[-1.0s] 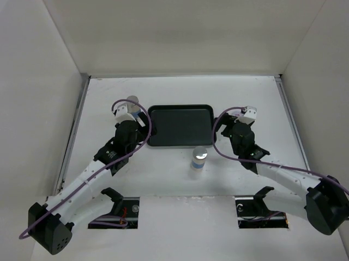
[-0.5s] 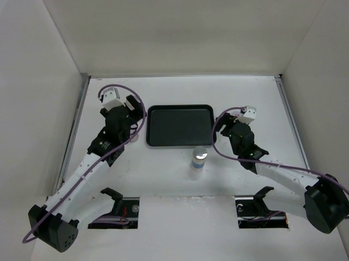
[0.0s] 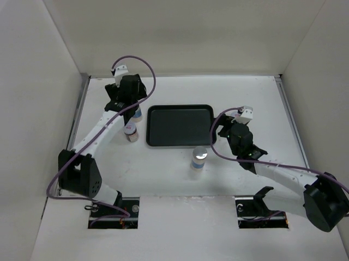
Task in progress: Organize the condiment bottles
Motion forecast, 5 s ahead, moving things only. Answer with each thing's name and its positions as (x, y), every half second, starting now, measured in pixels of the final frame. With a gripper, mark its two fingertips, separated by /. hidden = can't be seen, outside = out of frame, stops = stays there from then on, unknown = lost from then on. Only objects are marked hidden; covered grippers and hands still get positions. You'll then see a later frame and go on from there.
tall white bottle with blue label: (135, 109) (135, 109) (145, 97) (167, 107) (173, 110) stops
short brown jar with white lid: (131, 132) (131, 132) (131, 132) (131, 132) (131, 132) hidden hidden hidden (156, 124) (160, 126) (160, 126)
robot's left gripper: (119, 97)/(138, 90) (125, 102)/(138, 98) (127, 92)/(140, 88) (162, 99)/(174, 98) (160, 101)/(179, 100) (122, 121)/(141, 115) (121, 130)/(136, 124) (122, 127)/(135, 122) (148, 122)/(161, 120) (153, 122)/(170, 120) (146, 120)/(166, 118)
robot's right gripper: (212, 118)/(228, 121) (210, 119)/(226, 122) (209, 120)/(225, 122) (208, 120)/(224, 122) (209, 119)/(225, 121) (208, 119)/(225, 122) (207, 120)/(224, 122) (207, 121)/(224, 123) (207, 121)/(224, 123) (207, 121)/(224, 123) (234, 107)/(252, 114)

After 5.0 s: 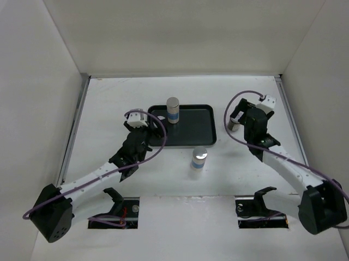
short brown jar with white lid: (234, 121) (234, 121) (227, 116) (210, 103) hidden (192, 114) (192, 114) (192, 114) (192, 114) (192, 114) hidden
tall white bottle with blue label: (199, 159) (199, 159) (199, 159) (199, 159) (199, 159) (199, 159) (199, 159) (199, 159) (191, 137) (185, 128) (184, 126)
robot's left gripper: (146, 121)/(166, 119) (152, 133)/(166, 132) (153, 132)/(167, 131) (149, 134)/(164, 131) (149, 134)/(163, 131) (149, 133)/(163, 131) stops
robot's right gripper: (236, 107)/(254, 114) (230, 113)/(247, 118) (231, 116)/(243, 119) (204, 98)/(217, 99) (186, 110)/(200, 108) (194, 100)/(214, 99) (189, 147)/(207, 139) (191, 155)/(204, 149) (185, 134)/(197, 129) (177, 124)/(188, 120) (177, 116)/(195, 110)

